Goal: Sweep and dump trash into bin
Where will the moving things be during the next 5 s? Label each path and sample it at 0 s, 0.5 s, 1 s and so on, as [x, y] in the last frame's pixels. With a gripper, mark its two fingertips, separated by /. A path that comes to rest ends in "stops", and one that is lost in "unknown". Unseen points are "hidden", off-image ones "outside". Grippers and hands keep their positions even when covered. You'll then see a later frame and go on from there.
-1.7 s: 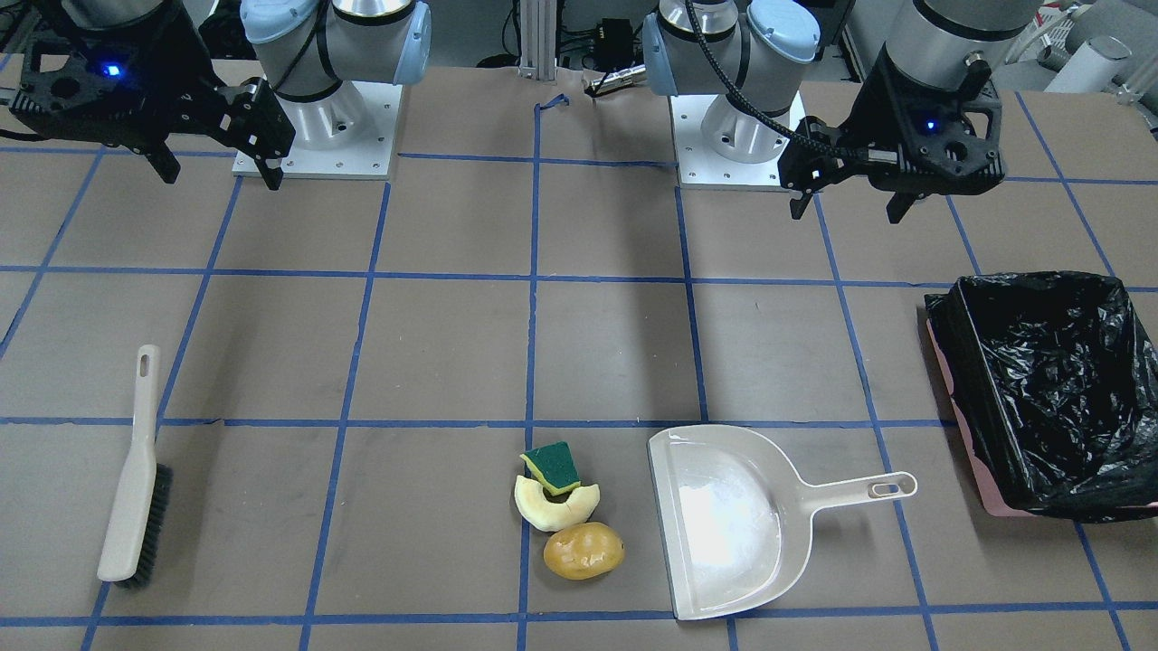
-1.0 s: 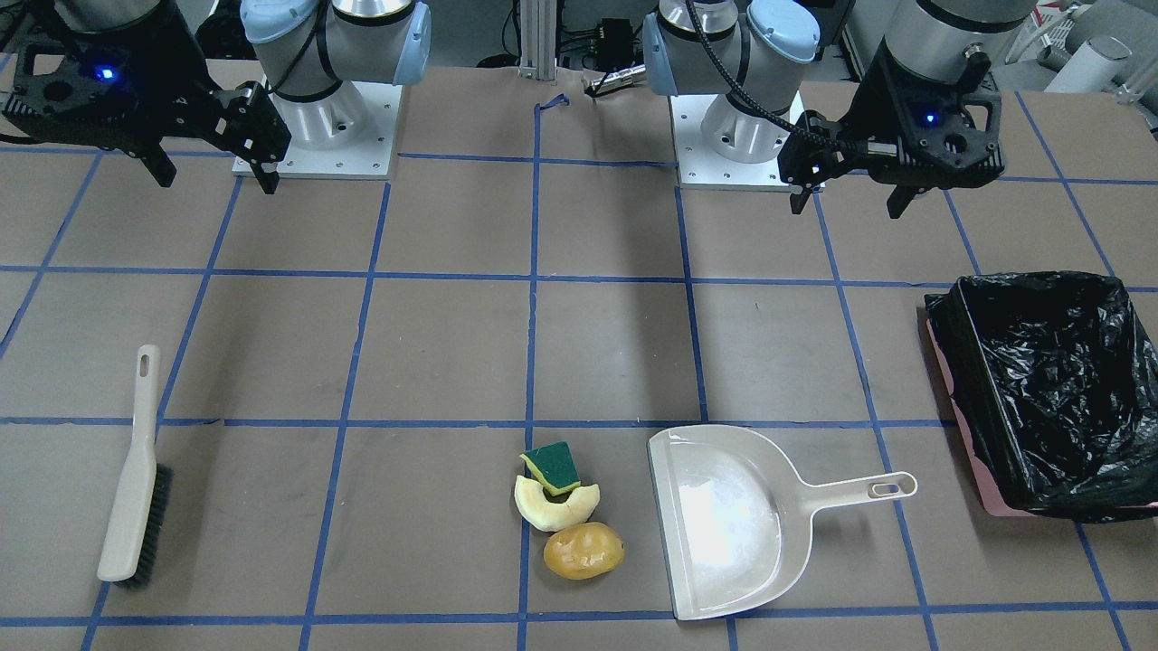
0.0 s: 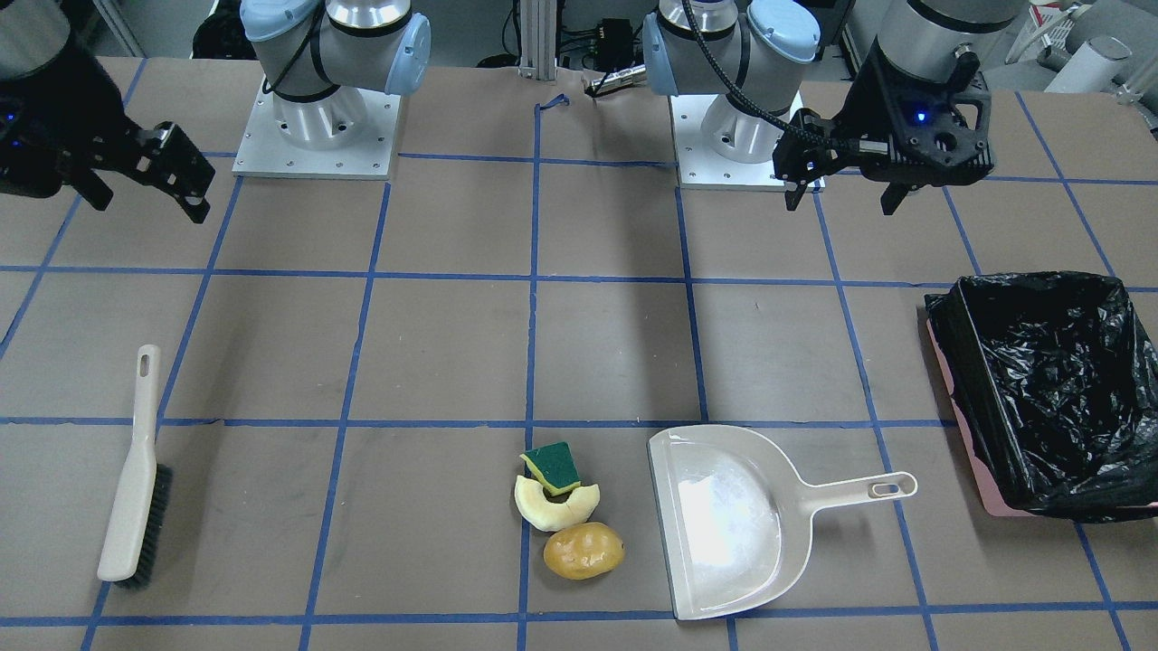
robot's right gripper: [200, 219]/[110, 206] [142, 262]/[56, 248] [118, 316]/[32, 302] [127, 360]/[50, 349] [159, 375]/[87, 365] [171, 378]/[101, 372] [180, 375]/[111, 374] [179, 376]/[121, 375] [162, 378]/[141, 377] stops

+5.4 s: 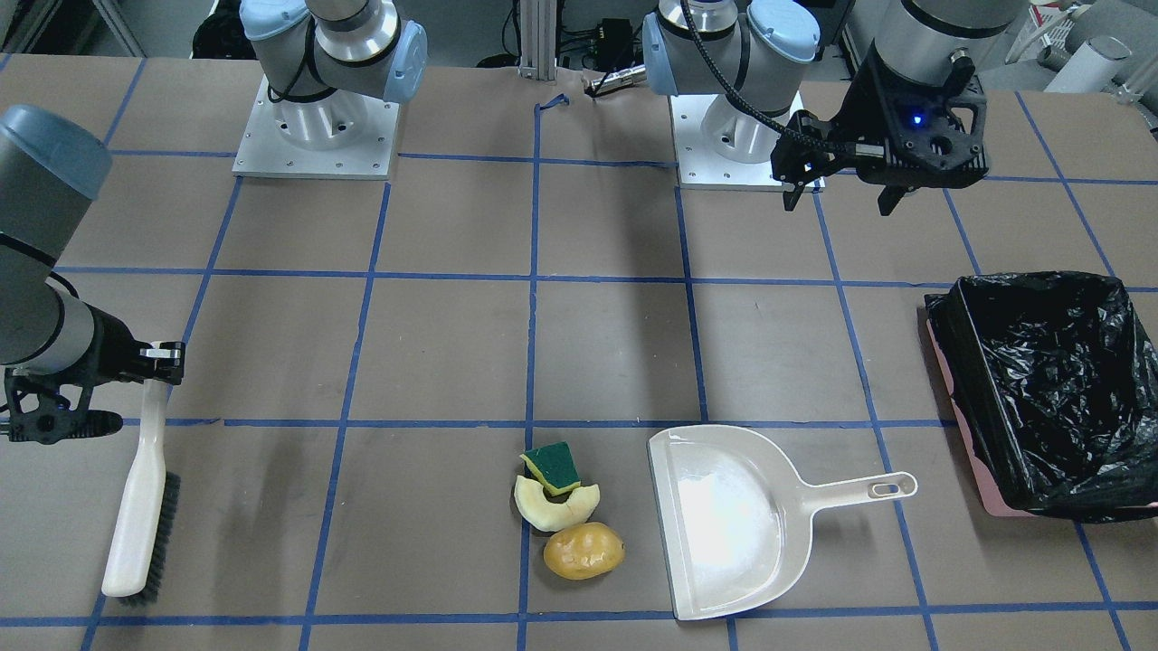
white hand brush with black bristles: [143, 494] [155, 490] [167, 486] [188, 484] [219, 483] [250, 480] [282, 477] [314, 474] [345, 468] [370, 464] [392, 460]
robot's left gripper: [874, 214]/[786, 210] [874, 215]/[787, 211] [875, 214]/[787, 210] [875, 213]/[787, 209] [876, 213]/[789, 208] [876, 200]/[787, 196] [877, 199]/[788, 194] [877, 194]/[788, 190] [878, 191]/[789, 186] stops
robot's right gripper: [178, 377]/[155, 378] [204, 380]/[181, 382] [204, 377]/[180, 380] [203, 360]/[179, 362] [245, 362]/[222, 363] [290, 362]/[268, 362] [315, 359]/[294, 359] [348, 358]/[328, 357] [378, 355]/[358, 354] [405, 349]/[385, 348] [425, 346]/[405, 344]

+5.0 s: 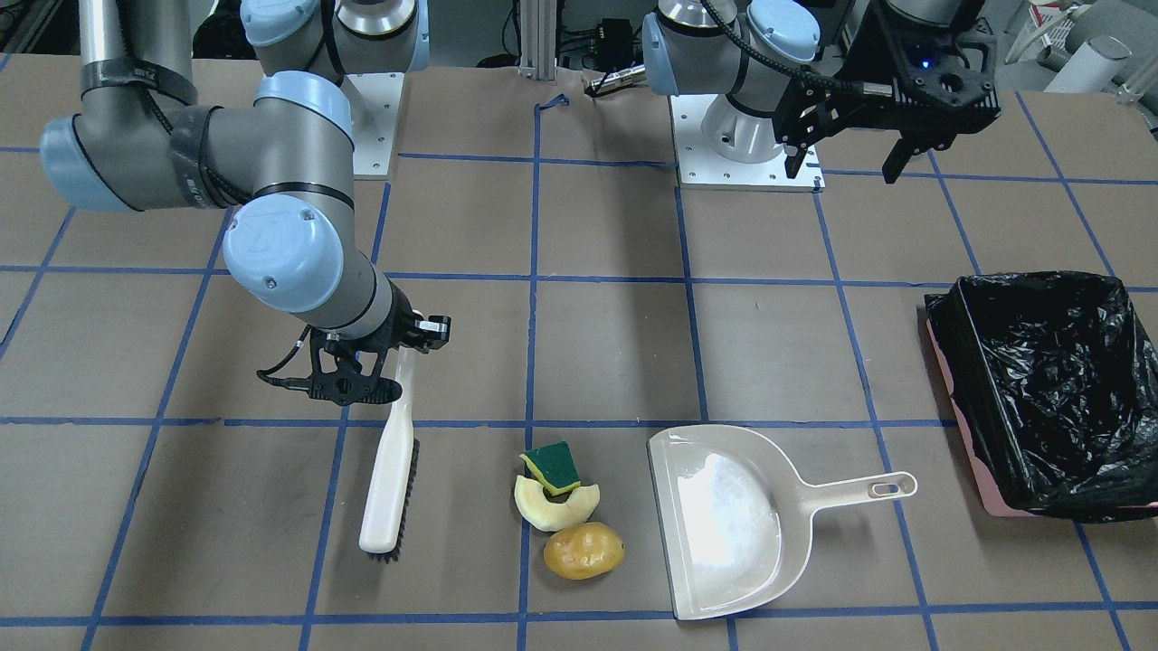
white hand brush with black bristles: [393, 459] [409, 457] [421, 457] [425, 461] [425, 462] [425, 463] [424, 463] [423, 463] [423, 463] [431, 461] [439, 460]
robot's left gripper: [878, 183]/[788, 179] [878, 180]/[788, 176] [877, 182]/[788, 177] [877, 219]/[789, 206] [894, 352]/[817, 307] [907, 465]/[866, 395] [875, 528]/[863, 457] [876, 539]/[865, 469] [877, 534]/[865, 470] [875, 526]/[865, 482] [873, 518]/[867, 491]
robot's right gripper: [426, 346]/[406, 344] [444, 343]/[424, 341] [455, 346]/[435, 344] [456, 349]/[436, 348] [456, 350]/[436, 349] [456, 351]/[436, 350] [456, 351]/[437, 350] [456, 351]/[437, 349] [456, 351]/[437, 349] [463, 351]/[444, 349] [478, 351]/[459, 350]

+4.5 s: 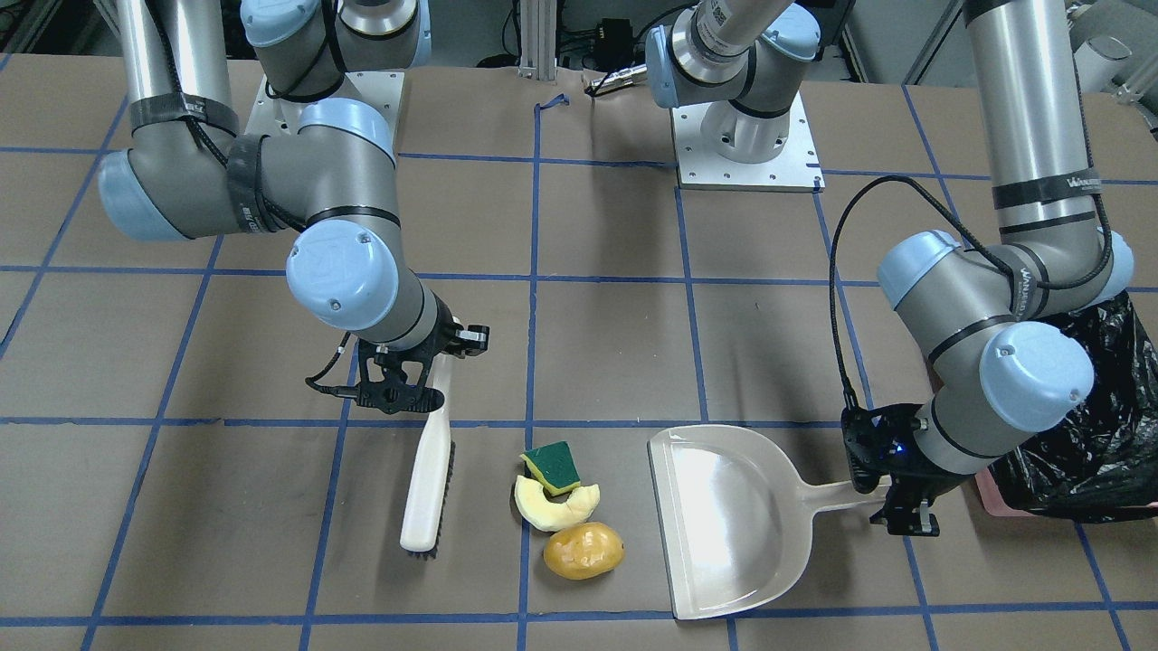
white hand brush with black bristles: [431, 461] [439, 460] [447, 459] [455, 458] [468, 454] [482, 452] [497, 451] [517, 457] [534, 467] [541, 477] [542, 483]
green and yellow sponge: [552, 467] [552, 467] [552, 467] [552, 467] [552, 467] [552, 467] [552, 467] [565, 473] [581, 482] [590, 489] [593, 492]
pale yellow curved peel: [555, 506] [555, 506] [555, 506] [555, 506] [555, 506] [556, 506] [557, 506] [571, 512] [587, 520] [597, 527] [600, 531]
yellow-brown potato: [583, 552] [583, 552] [583, 552] [583, 552] [583, 552] [583, 552] [583, 552] [584, 560] [587, 570] [589, 576] [589, 581]
robot's right gripper: [461, 351]/[442, 349] [477, 351]/[458, 350] [479, 353]/[460, 351] [484, 351]/[465, 350] [495, 352]/[476, 350] [509, 348]/[490, 346] [524, 347]/[505, 345] [545, 352]/[527, 349] [572, 365]/[553, 362] [576, 373]/[557, 371] [578, 379]/[560, 377]

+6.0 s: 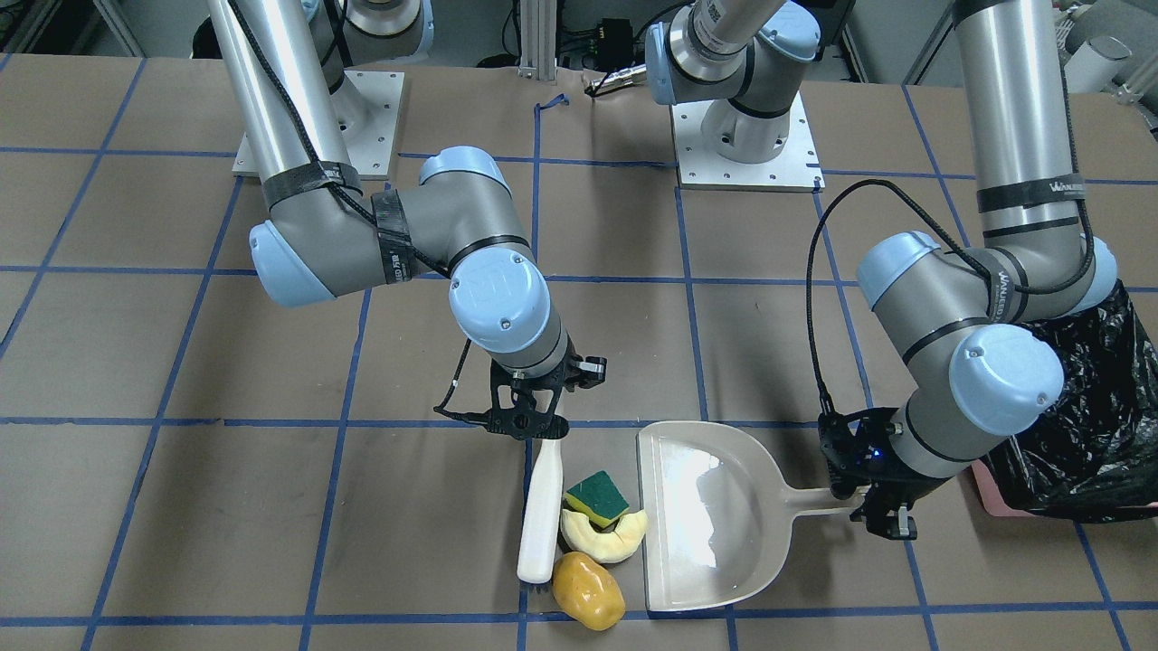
white hand brush with black bristles: [541, 492] [536, 498] [534, 499] [538, 511] [545, 529] [549, 535] [554, 542] [566, 538] [590, 524] [614, 505] [636, 485]
green and yellow sponge: [595, 497] [595, 497] [595, 497] [595, 497] [596, 497] [599, 497] [601, 497] [614, 495] [632, 489] [644, 483] [653, 479]
pale yellow curved peel: [603, 537] [603, 537] [603, 537] [603, 537] [605, 537] [608, 538] [610, 539] [622, 537] [641, 534] [647, 529] [646, 521]
yellow-brown potato: [588, 591] [588, 591] [588, 591] [590, 591] [594, 592] [599, 592] [604, 593] [613, 590] [626, 587] [645, 582] [667, 575]
robot's right gripper: [570, 385]/[551, 383] [566, 389]/[547, 387] [561, 390]/[541, 388] [565, 399]/[545, 397] [569, 423]/[550, 421] [573, 430]/[554, 428] [579, 429]/[560, 427] [591, 422]/[572, 420] [620, 410]/[601, 408] [651, 395]/[632, 392] [687, 370]/[668, 366]

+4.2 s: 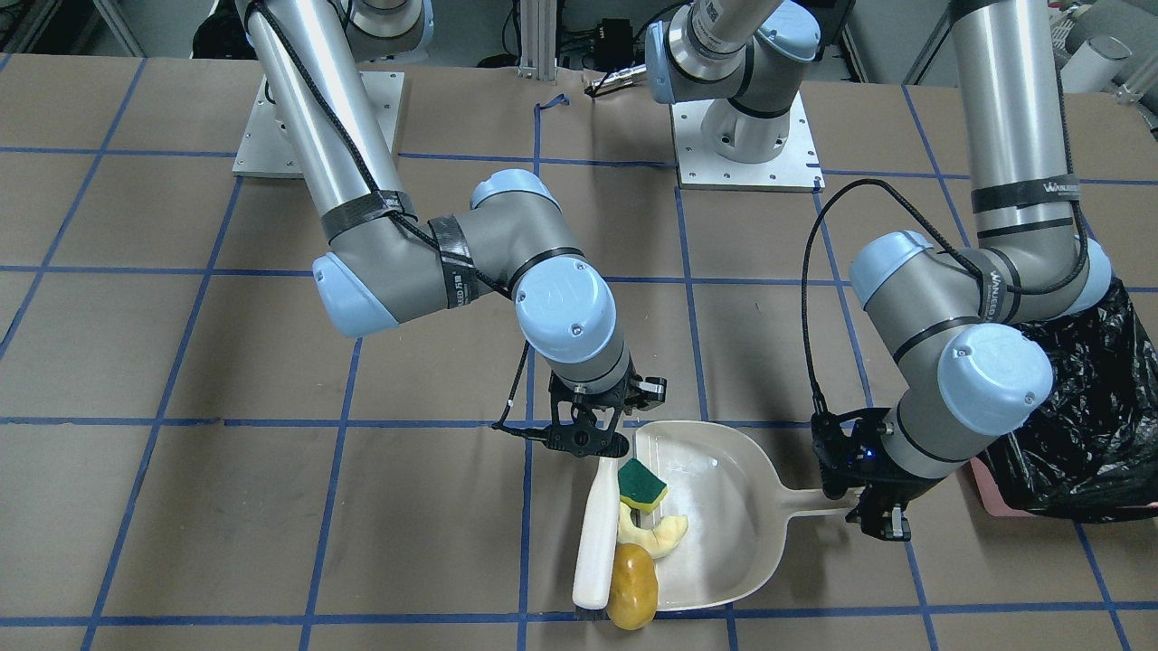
white hand brush with black bristles: [601, 517] [622, 498] [632, 483] [617, 480] [601, 476] [590, 476] [593, 483] [595, 490] [600, 491] [606, 489] [611, 487]
green and yellow sponge: [639, 485] [647, 481] [655, 477] [660, 468] [666, 460] stops
yellow-brown potato: [631, 586] [653, 579] [669, 575] [673, 574] [677, 574] [680, 573] stops
robot's right gripper: [632, 405]/[613, 403] [663, 388]/[644, 384] [705, 359]/[686, 354] [696, 341]/[678, 335] [624, 353]/[603, 350] [604, 367]/[584, 367] [610, 383]/[590, 382] [612, 384]/[593, 383] [604, 381]/[585, 379] [610, 381]/[591, 378] [631, 378]/[613, 375]

